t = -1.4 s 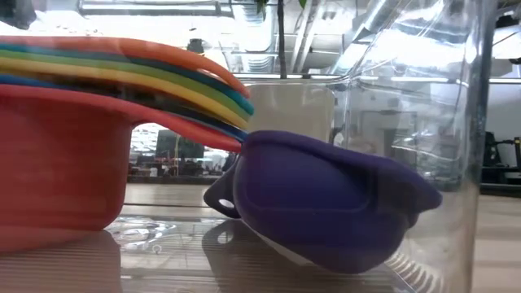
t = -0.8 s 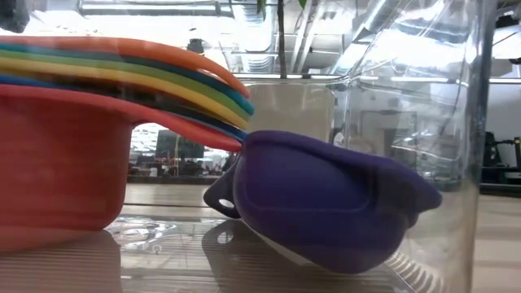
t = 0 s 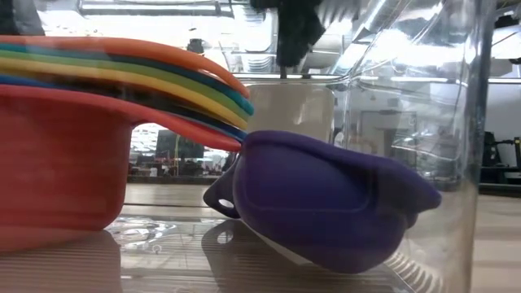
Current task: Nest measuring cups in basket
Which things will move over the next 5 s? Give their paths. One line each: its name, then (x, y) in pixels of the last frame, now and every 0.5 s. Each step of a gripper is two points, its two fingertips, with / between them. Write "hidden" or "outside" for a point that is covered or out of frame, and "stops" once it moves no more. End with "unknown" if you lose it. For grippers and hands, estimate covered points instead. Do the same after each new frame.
small purple measuring cup: (322, 199) (319, 211) (315, 224) (313, 231) stops
robot's left gripper: (37, 53)/(37, 53) (42, 67)/(42, 67) (43, 66)/(43, 66) (43, 65)/(43, 65) (52, 66)/(52, 66) (128, 44)/(128, 44) (176, 34)/(176, 34) outside outside outside (108, 27)/(108, 22)
robot's right gripper: (265, 38)/(290, 82) (298, 86)/(315, 115) (294, 120)/(307, 141) outside/(293, 58) outside outside (425, 45)/(428, 46) (407, 60)/(409, 62) (407, 94)/(408, 94) stops

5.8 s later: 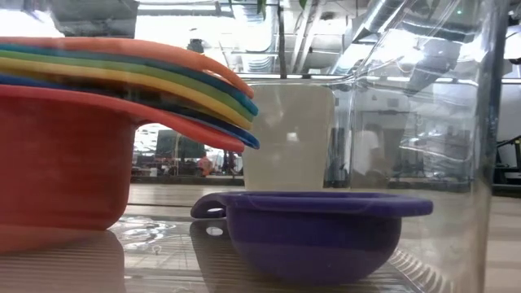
stack of colorful measuring cups: (89, 131) (89, 131) (90, 131) (95, 131) (101, 130) (105, 130) (108, 128) (116, 126) (118, 118) (113, 120) (108, 132)
small purple measuring cup: (313, 231) (313, 231) (313, 231) (318, 231) (322, 232) (326, 232) (327, 232) (330, 232) (334, 231) (329, 228) (323, 224)
clear plastic basket: (246, 146) (246, 146) (247, 146) (250, 146) (254, 146) (257, 146) (258, 146) (259, 146) (260, 146) (252, 146) (243, 146)
robot's left gripper: (97, 74)/(89, 29) (89, 82)/(66, 44) (76, 101)/(37, 71) (65, 147)/(17, 128) (93, 157)/(45, 139) (78, 157)/(25, 139) (90, 152)/(81, 148) (105, 152)/(99, 149) (93, 132)/(86, 127) (87, 156)/(48, 135) (64, 155)/(4, 117)

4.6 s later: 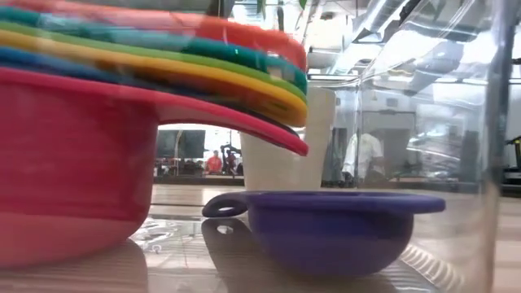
stack of colorful measuring cups: (112, 120) (107, 134) (112, 133) (110, 135) (109, 137) (109, 138) (119, 138) (127, 138) (127, 127) (124, 80) (108, 43)
small purple measuring cup: (327, 227) (322, 224) (331, 222) (325, 220) (319, 218) (318, 217) (338, 221) (352, 224) (346, 221) stops
clear plastic basket: (250, 146) (242, 146) (247, 146) (239, 146) (231, 145) (228, 145) (245, 146) (256, 146) (249, 146) stops
robot's left gripper: (90, 157)/(42, 131) (59, 155)/(4, 117) (71, 154)/(29, 117) (64, 154)/(36, 119) outside (65, 189)/(50, 179) (71, 198)/(59, 195) (94, 190)/(92, 189) (96, 156)/(95, 152) (95, 104)/(93, 97) (92, 55)/(89, 46)

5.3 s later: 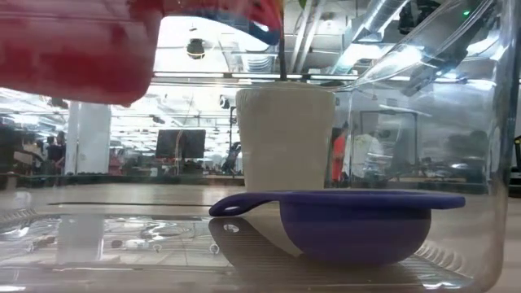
stack of colorful measuring cups: (94, 28) (69, 12) (94, 79) (115, 139) (115, 157) (112, 165) stops
robot's left gripper: (83, 34)/(79, 25) (87, 9)/(84, 2) (82, 53)/(81, 50) (121, 137)/(121, 135) (112, 154)/(112, 153) (112, 156)/(115, 151) (81, 92)/(87, 78) outside outside outside outside
robot's right gripper: (406, 94)/(407, 94) (406, 94)/(407, 94) (400, 91)/(401, 91) (399, 90)/(399, 91) (399, 90)/(400, 91) (399, 90)/(400, 91) (401, 91)/(401, 92) (404, 93)/(404, 93) (412, 93)/(412, 94) (416, 94)/(416, 95) (427, 102)/(427, 103)

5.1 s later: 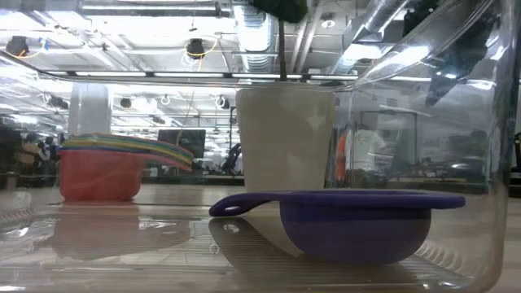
small purple measuring cup: (348, 221) (348, 221) (348, 221) (328, 221) (309, 221) (290, 221) (276, 215) (266, 211) (263, 208) (258, 204) (268, 166)
clear plastic basket: (251, 146) (251, 146) (251, 146) (237, 143) (224, 139) (210, 135) (197, 133) (187, 131) (181, 130) (173, 128) (178, 128)
robot's left gripper: (302, 8)/(302, 8) (290, 109)/(260, 120) (299, 104)/(221, 127) (323, 169)/(256, 206) (303, 186)/(226, 220) (243, 207)/(169, 234) (233, 151)/(173, 167) (191, 186)/(131, 201) (229, 181)/(176, 200) (191, 207)/(162, 216) (187, 207)/(184, 208)
robot's right gripper: (430, 105)/(430, 106) (446, 120)/(445, 120) (450, 122)/(449, 122) (451, 122)/(449, 123) (452, 122)/(450, 123) (451, 122)/(450, 122) (451, 122)/(449, 122) (451, 122)/(450, 122) (456, 120)/(455, 120) (468, 117)/(466, 118) (474, 116)/(472, 117)

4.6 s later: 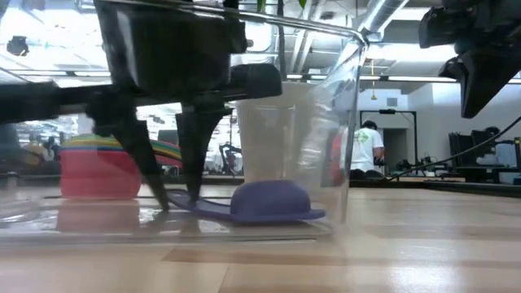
small purple measuring cup: (257, 203) (271, 156) (284, 110) hidden hidden hidden hidden (151, 45) (146, 14) (142, 7) (142, 4)
clear plastic basket: (171, 128) (180, 129) (189, 129) stops
robot's left gripper: (192, 205)/(168, 213) (188, 203)/(186, 203) (200, 134)/(200, 134) outside outside outside (149, 32)/(149, 32) (167, 30)/(167, 30) outside outside outside
robot's right gripper: (471, 116)/(469, 117) (474, 116)/(472, 117) (474, 116)/(472, 117) (475, 116)/(472, 117) (474, 116)/(471, 116) (476, 115)/(474, 116) (476, 115)/(474, 116) (460, 99)/(458, 101) outside (275, 44)/(275, 45) (372, 120)/(372, 120)

